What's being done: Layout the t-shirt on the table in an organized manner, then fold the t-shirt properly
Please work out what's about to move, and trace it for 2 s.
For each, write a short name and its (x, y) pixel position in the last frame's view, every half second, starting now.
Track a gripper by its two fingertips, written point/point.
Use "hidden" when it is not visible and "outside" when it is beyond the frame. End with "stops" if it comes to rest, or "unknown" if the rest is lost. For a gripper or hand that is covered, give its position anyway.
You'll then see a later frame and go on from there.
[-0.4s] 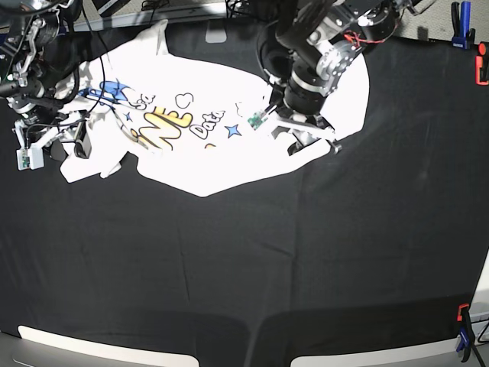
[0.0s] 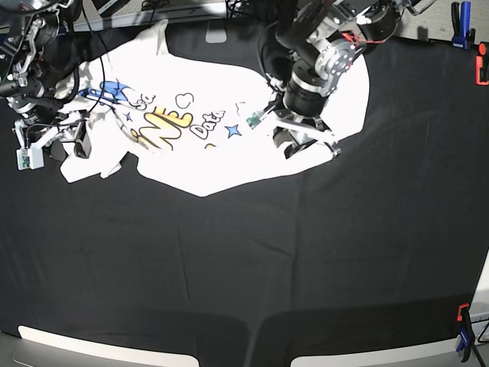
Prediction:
robot's left gripper: (292, 158)/(285, 150) (288, 159)/(281, 151) (294, 157)/(287, 149) (300, 160)/(295, 153) (300, 155)/(300, 155)
robot's right gripper: (83, 157)/(61, 158) (83, 157)/(61, 158) (83, 157)/(61, 158) (83, 157)/(61, 158) (55, 199)/(32, 196)

